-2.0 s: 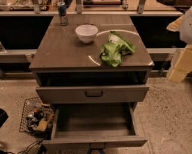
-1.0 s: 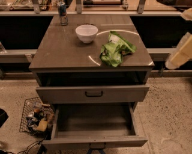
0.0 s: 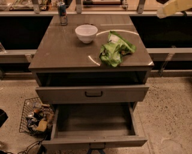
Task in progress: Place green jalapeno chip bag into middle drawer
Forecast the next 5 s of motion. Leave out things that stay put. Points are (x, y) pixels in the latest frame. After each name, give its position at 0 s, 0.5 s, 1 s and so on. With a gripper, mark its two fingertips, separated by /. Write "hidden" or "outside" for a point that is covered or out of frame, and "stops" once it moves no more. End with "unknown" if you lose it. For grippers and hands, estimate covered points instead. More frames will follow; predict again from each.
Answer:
robot gripper with yellow fingers: (159, 14)/(183, 0) (154, 15)/(180, 0) (135, 25)/(165, 8) (121, 38)/(153, 24) (114, 42)/(153, 35) (112, 39)/(152, 37) (109, 35)/(149, 39) (105, 37)/(143, 43) (98, 45)/(133, 49) (102, 48)/(129, 51) (107, 50)/(125, 53)

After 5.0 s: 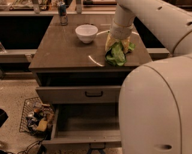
green jalapeno chip bag: (118, 49) (118, 49) (119, 48) (119, 51) (120, 61) (120, 69) (119, 77) (117, 86) (116, 104) (114, 116) (113, 122)
robot gripper with yellow fingers: (107, 50)/(125, 53) (108, 50)/(126, 50) (109, 49)/(127, 48) (110, 52)/(128, 50) (111, 63)/(129, 61) (112, 71)/(127, 69) (112, 80)/(126, 78) (110, 89)/(123, 87) (109, 107)/(122, 104) (107, 118)/(119, 116) (107, 123)/(118, 122)

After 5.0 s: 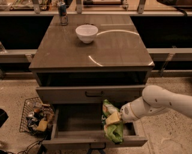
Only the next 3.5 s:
green jalapeno chip bag: (113, 122) (112, 123) (110, 122) (101, 119) (97, 119) (96, 119) (96, 120) (96, 123)
robot gripper with yellow fingers: (107, 123)/(118, 122) (106, 124)/(117, 123) (104, 123)/(115, 122) (96, 119)/(107, 120) (92, 119)/(103, 120) (91, 119)/(101, 120) (91, 119)/(101, 121) (87, 117)/(102, 125)

